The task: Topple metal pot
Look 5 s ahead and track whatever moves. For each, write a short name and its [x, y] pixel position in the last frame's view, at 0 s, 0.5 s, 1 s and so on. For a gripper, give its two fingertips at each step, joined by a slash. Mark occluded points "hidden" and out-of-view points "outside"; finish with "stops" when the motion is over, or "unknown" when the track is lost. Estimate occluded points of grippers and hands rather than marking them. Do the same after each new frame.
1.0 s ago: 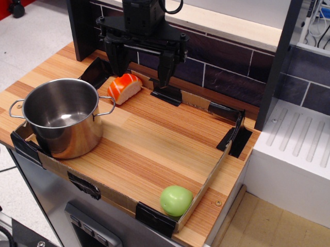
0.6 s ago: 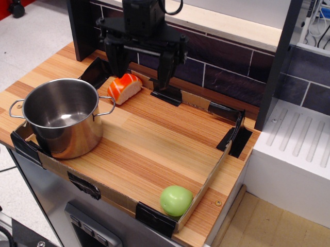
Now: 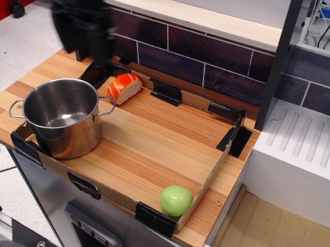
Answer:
metal pot: [63, 118] [63, 118] [63, 118] [63, 118] [63, 117] [73, 109] [93, 95] [107, 94] [112, 99] [110, 104] [102, 105]
black robot gripper: [70, 51]/[103, 63] [20, 69]/[48, 79] [5, 94]/[35, 100] [8, 110]/[40, 113] [11, 127]/[46, 127] [20, 111]/[48, 111] [38, 85]/[65, 91] [59, 85]/[86, 95] [75, 100]/[97, 109] [72, 108]/[95, 117] [41, 86]/[89, 105]

